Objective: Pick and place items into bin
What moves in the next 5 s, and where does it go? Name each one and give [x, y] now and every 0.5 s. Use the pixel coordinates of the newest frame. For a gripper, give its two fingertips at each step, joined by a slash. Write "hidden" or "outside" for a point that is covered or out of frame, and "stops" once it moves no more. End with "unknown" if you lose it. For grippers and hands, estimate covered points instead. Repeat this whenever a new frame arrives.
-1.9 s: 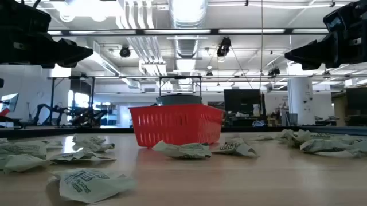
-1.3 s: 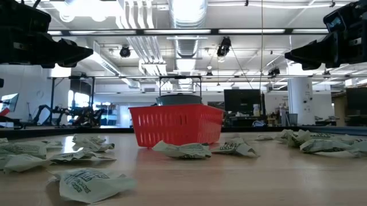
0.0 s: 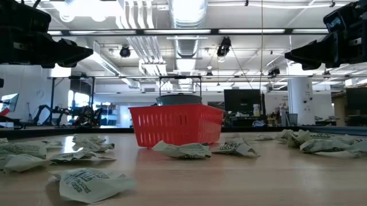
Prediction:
robot's left gripper: [91, 59]/[84, 58] [91, 59]/[84, 58] [91, 59]/[84, 58] [91, 59]/[84, 58] [91, 58]/[84, 57] [92, 46]/[86, 44] [92, 38]/[86, 34] [98, 72]/[92, 69] [98, 109]/[95, 109] [98, 123]/[96, 123] [91, 127]/[89, 127]
robot's right gripper: [290, 54]/[285, 56] [290, 54]/[285, 57] [290, 54]/[285, 57] [290, 55]/[285, 56] [289, 46]/[285, 51] [289, 43]/[284, 48] [289, 49]/[284, 52] [290, 52]/[285, 57] stops

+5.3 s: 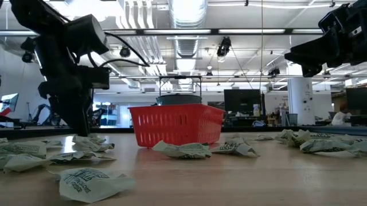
crumpled white wrapper: [85, 139] [92, 130] [99, 121] [143, 79] [171, 90] [179, 137] stops
crumpled white wrapper: [264, 138] [264, 138] [264, 138] [264, 138] [264, 138] [264, 138] [264, 138] [264, 138] [265, 138] [266, 137] [260, 123]
robot's left gripper: [88, 135]/[86, 136] [88, 138]/[87, 139] [104, 116]/[104, 116] [149, 69]/[149, 69] [174, 91]/[174, 91] [175, 85]/[171, 87] [155, 72]/[150, 70] [128, 65]/[121, 64] [120, 57]/[112, 54] stops
robot's right gripper: [290, 52]/[285, 57] [290, 53]/[285, 58] [290, 53]/[285, 58] [290, 54]/[285, 59] [290, 54]/[285, 59] [294, 72]/[288, 76] [287, 101]/[282, 103] [266, 113]/[262, 112] [261, 137]/[257, 134] [264, 139]/[263, 138] [254, 126]/[254, 126]

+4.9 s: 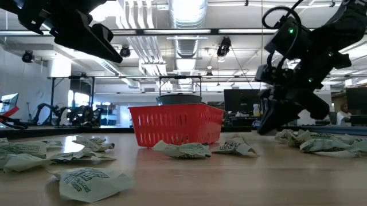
crumpled white wrapper: [264, 132] [244, 85] [215, 92] hidden hidden hidden hidden hidden hidden hidden hidden
robot's left gripper: [120, 59]/[113, 56] [119, 60]/[112, 58] [118, 63]/[111, 61] [115, 69]/[108, 68] [114, 71]/[108, 68] [78, 94]/[70, 91] [9, 118]/outside [1, 128]/outside [0, 133]/outside outside outside
robot's right gripper: [258, 132]/[258, 132] [234, 80]/[234, 80] [205, 88]/[205, 88] [196, 91]/[195, 91] [195, 87]/[191, 85] [206, 71]/[201, 70] [209, 74]/[204, 73] [210, 75]/[205, 75] [211, 77]/[207, 77] stops

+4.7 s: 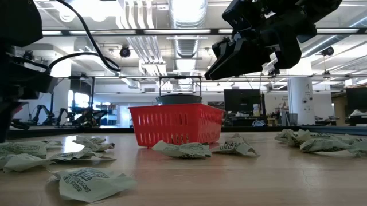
crumpled white wrapper: [2, 144] [9, 137] [52, 107] [120, 62] [160, 78] [174, 87] hidden hidden hidden hidden hidden
robot's left gripper: outside outside [54, 107]/[54, 107] [128, 53]/[128, 53] [161, 79]/[161, 79] [174, 87]/[174, 87] [178, 84]/[174, 86] [180, 81]/[176, 83] [192, 61]/[190, 61] [181, 71]/[176, 70] [144, 57]/[131, 54]
robot's right gripper: [211, 77]/[207, 77] [211, 77]/[207, 77] [211, 78]/[207, 77] [225, 89]/[221, 89] [253, 73]/[250, 73] [270, 79]/[267, 80] [275, 86]/[271, 87] [284, 96]/[281, 97] [290, 103]/[288, 105] [290, 105]/[288, 106] [298, 117]/[295, 118]

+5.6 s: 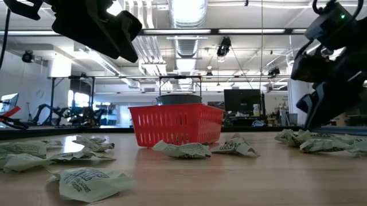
crumpled white wrapper: [294, 136] [294, 136] [295, 136] [295, 136] [295, 136] [295, 136] [296, 136] [296, 136] [297, 137] [299, 133] [292, 114]
robot's left gripper: [134, 60]/[120, 57] [133, 61]/[119, 58] [130, 66]/[116, 64] [130, 67]/[116, 65] [128, 71]/[113, 69] [128, 71]/[113, 69] [127, 73]/[112, 72] [126, 74]/[111, 72] [126, 75]/[111, 73] [126, 74]/[112, 72] [132, 74]/[121, 74]
robot's right gripper: [311, 129]/[308, 131] [309, 128]/[304, 131] [311, 128]/[303, 133] [311, 124]/[302, 128] [308, 129]/[302, 131] [305, 128]/[299, 130] [305, 129]/[300, 132] [304, 130]/[299, 133] [302, 141]/[299, 142] [296, 133]/[296, 133] [295, 117]/[295, 117]

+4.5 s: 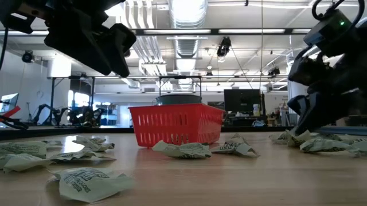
crumpled white wrapper: [299, 133] [292, 114] [285, 95] [271, 73] [239, 62] [212, 68] hidden hidden hidden hidden hidden
robot's left gripper: [126, 74]/[112, 72] [132, 74]/[121, 74] [133, 75]/[123, 75] [132, 76]/[123, 75] [111, 94]/[102, 93] [110, 87]/[101, 86] [108, 86]/[99, 84] [109, 86]/[99, 84] [110, 86]/[101, 85] [107, 89]/[97, 88] [98, 97]/[87, 96]
robot's right gripper: [296, 133]/[296, 133] [295, 117]/[295, 117] [290, 100]/[290, 100] [267, 64]/[267, 64] [240, 49]/[240, 49] [195, 70]/[195, 70] [193, 85]/[193, 85] [197, 65]/[193, 65] [224, 62]/[219, 63] [266, 68]/[258, 71] [290, 74]/[284, 77]

